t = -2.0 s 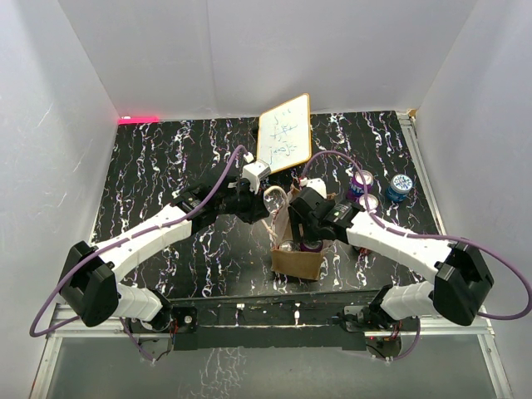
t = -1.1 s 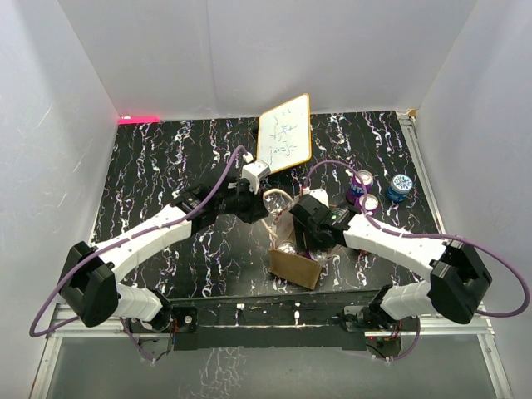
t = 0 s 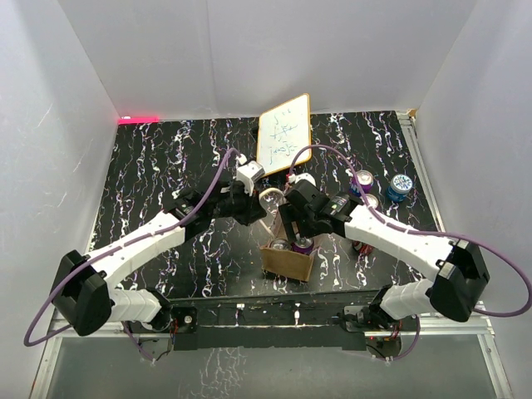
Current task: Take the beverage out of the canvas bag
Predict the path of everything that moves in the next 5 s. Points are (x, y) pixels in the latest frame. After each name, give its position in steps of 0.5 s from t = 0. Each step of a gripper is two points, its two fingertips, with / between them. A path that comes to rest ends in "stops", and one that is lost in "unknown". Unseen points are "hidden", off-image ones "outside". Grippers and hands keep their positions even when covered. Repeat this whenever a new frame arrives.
purple soda can: (303, 248) (303, 248) (303, 248) (303, 248) (303, 248) (296, 231) (289, 216) (293, 193) (307, 167) hidden (409, 202)
robot's right gripper: (291, 235)/(317, 227) (292, 245)/(316, 235) (294, 250)/(318, 239) (291, 247)/(314, 237) (293, 243)/(313, 235) (293, 229)/(313, 222) (283, 215)/(304, 209) (287, 189)/(309, 184) (313, 164)/(339, 161) (378, 162)/(403, 169) (407, 192)/(426, 205)

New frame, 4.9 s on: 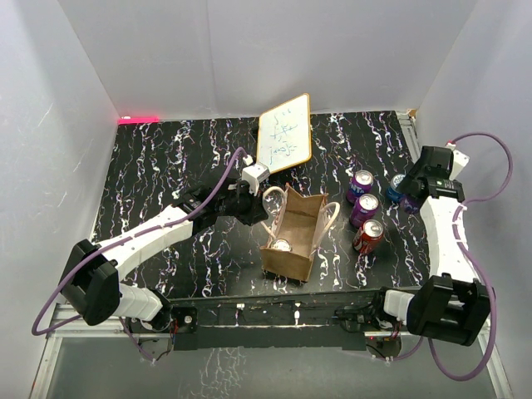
purple soda can: (411, 201) (400, 209) (394, 211) (392, 210) (391, 209) (393, 208) (393, 208) (393, 208) hidden hidden hidden
robot's right gripper: (408, 191)/(428, 205) (399, 199)/(414, 215) (392, 203)/(407, 219) (390, 201)/(404, 216) (386, 195)/(405, 215) (389, 178)/(413, 199) (352, 162)/(372, 172) (298, 171)/(318, 170) (272, 201)/(292, 194) (276, 223)/(296, 215) (280, 234)/(300, 226)

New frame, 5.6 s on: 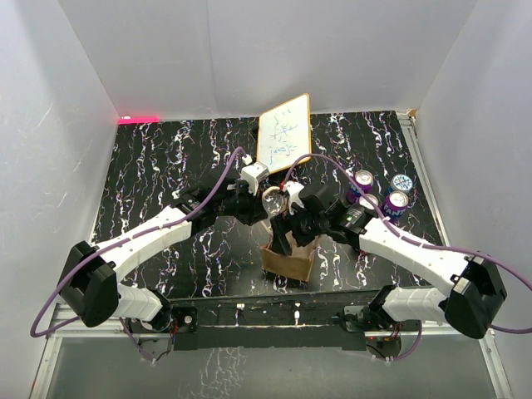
red soda can: hidden (284, 254) (284, 255) (284, 255) (290, 238) (294, 219) (313, 182) hidden hidden hidden hidden
robot's right gripper: (272, 250)/(292, 236) (268, 258)/(290, 242) (268, 259)/(287, 245) (270, 257)/(286, 244) (277, 240)/(296, 228) (283, 213)/(305, 202) (317, 164)/(345, 161) (400, 156)/(426, 166) (426, 196)/(445, 215) (415, 217)/(428, 237) (408, 224)/(420, 245)

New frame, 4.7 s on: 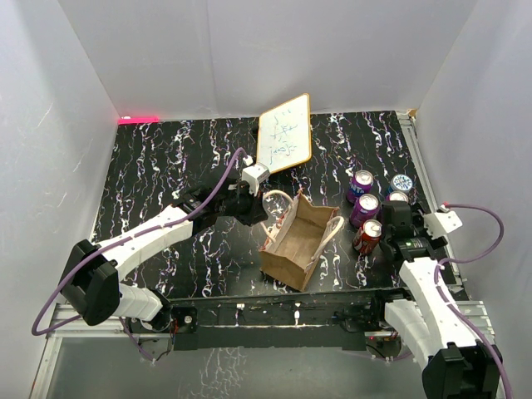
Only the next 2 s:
robot's left gripper: (266, 216)/(267, 216) (266, 216)/(267, 216) (265, 215)/(266, 216) (259, 210)/(269, 217) (245, 175)/(272, 187)
robot's right gripper: (412, 220)/(425, 241) (408, 226)/(420, 246) (409, 217)/(424, 242) (392, 185)/(419, 205) (347, 164)/(377, 160)

